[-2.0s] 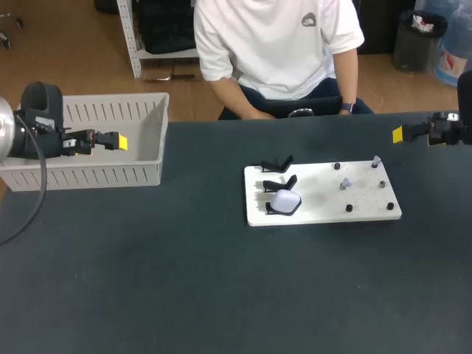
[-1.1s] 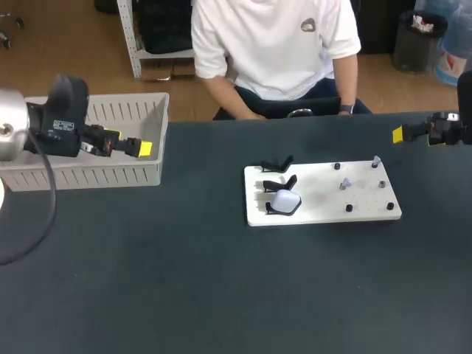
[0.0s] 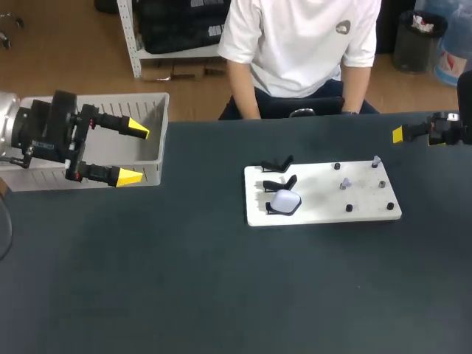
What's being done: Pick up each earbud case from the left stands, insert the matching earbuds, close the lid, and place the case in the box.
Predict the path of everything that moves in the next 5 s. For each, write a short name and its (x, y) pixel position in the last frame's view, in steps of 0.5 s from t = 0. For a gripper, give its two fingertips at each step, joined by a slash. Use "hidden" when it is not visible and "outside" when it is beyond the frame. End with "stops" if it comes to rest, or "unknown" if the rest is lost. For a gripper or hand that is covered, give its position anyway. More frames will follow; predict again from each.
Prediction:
robot's left gripper: (148, 135)/(141, 174) (178, 150)/(177, 186) (223, 168)/(224, 202) (250, 173)/(255, 207) (253, 177)/(259, 210) (267, 185)/(274, 217) (277, 190)/(283, 218) (282, 194)/(287, 216) (284, 197)/(287, 213) (286, 200)/(288, 211) (286, 201)/(287, 209)

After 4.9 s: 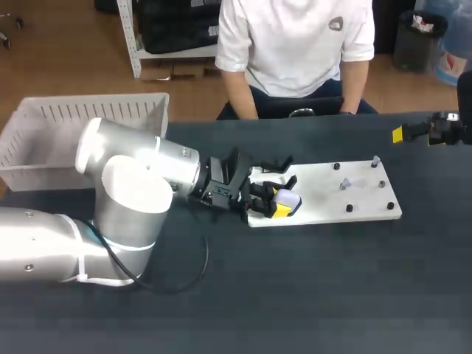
lavender earbud case: (286, 201) (280, 180) (293, 153) (312, 150) (316, 149) (315, 146) (312, 135) (311, 127) stops
robot's left gripper: (286, 202)/(288, 210) (280, 183)/(282, 191) (292, 155)/(294, 164) (315, 151)/(316, 160) (320, 151)/(321, 161) (318, 151)/(318, 160) (315, 138)/(317, 147) (315, 130)/(317, 138) stops
robot's right gripper: (397, 138)/(430, 141) (397, 138)/(430, 141) (359, 152)/(391, 150) (336, 164)/(368, 161) (330, 159)/(360, 155) (341, 149)/(372, 143) (372, 153)/(408, 142) (377, 155)/(417, 142) (377, 161)/(419, 149) (376, 170)/(413, 155) (364, 167)/(402, 151)

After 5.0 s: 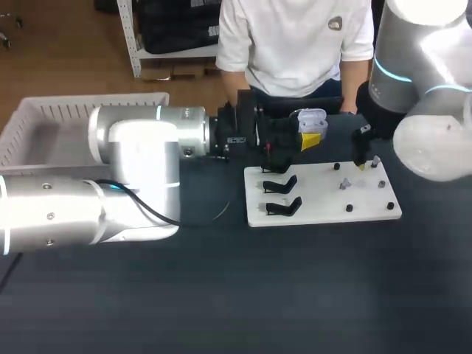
lavender earbud: (376, 161) (376, 161) (376, 161) (376, 161) (376, 161) (379, 155) (384, 137) (383, 122) (380, 120) (371, 124) (369, 126)
robot's right gripper: (364, 167)/(402, 151) (366, 168)/(399, 153) (372, 168)/(390, 161) (374, 166)/(387, 161) (376, 164)/(383, 161) (378, 161)/(385, 158) (383, 142)/(390, 139) (379, 125)/(387, 123) (379, 122)/(388, 120) (366, 123)/(376, 124) (367, 127)/(376, 130)

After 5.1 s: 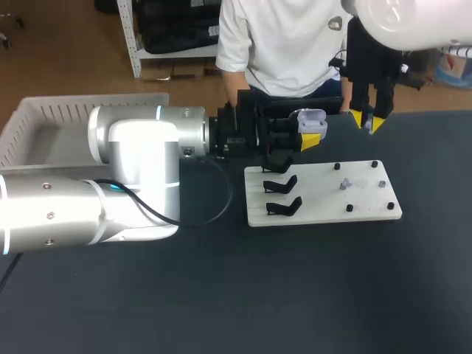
lavender earbud: (369, 126) (354, 117) (335, 99) (322, 106) (319, 114) (319, 117) (318, 120) (318, 123) stops
robot's right gripper: (367, 127)/(376, 130) (352, 116)/(360, 120) (330, 97)/(339, 100) (319, 108)/(327, 110) (320, 114)/(328, 117) (318, 117)/(326, 119) (318, 118)/(325, 121) (317, 122)/(325, 125) (317, 125)/(327, 127) (302, 115)/(324, 120) (310, 136)/(364, 143)

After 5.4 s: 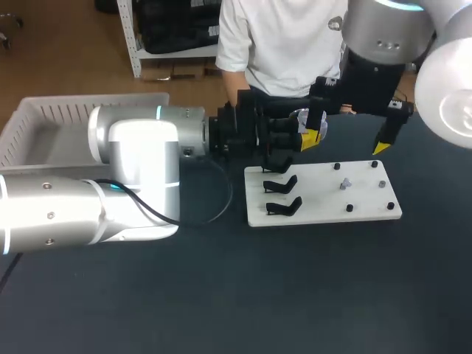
robot's right gripper: (320, 140)/(375, 150) (322, 141)/(376, 154) (347, 169)/(397, 188) (352, 180)/(397, 201) (338, 180)/(379, 199) (330, 178)/(369, 195) (333, 179)/(359, 191) (335, 182)/(354, 190) (337, 183)/(354, 191) (340, 185)/(350, 189) (341, 185)/(350, 189)

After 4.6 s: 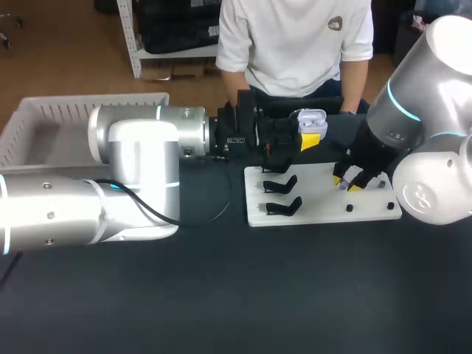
lavender earbud: (344, 184) (344, 184) (348, 180) (352, 175) (356, 171) (348, 157) (331, 138) (332, 128) (320, 119) (312, 120) (311, 121)
robot's right gripper: (340, 185)/(350, 189) (341, 185)/(350, 190) (343, 185)/(350, 189) (346, 178)/(353, 181) (352, 176)/(359, 178) (346, 161)/(354, 160) (320, 142)/(328, 141) (324, 139)/(332, 137) (316, 118)/(323, 115) (305, 118)/(312, 115) (308, 120)/(315, 117)

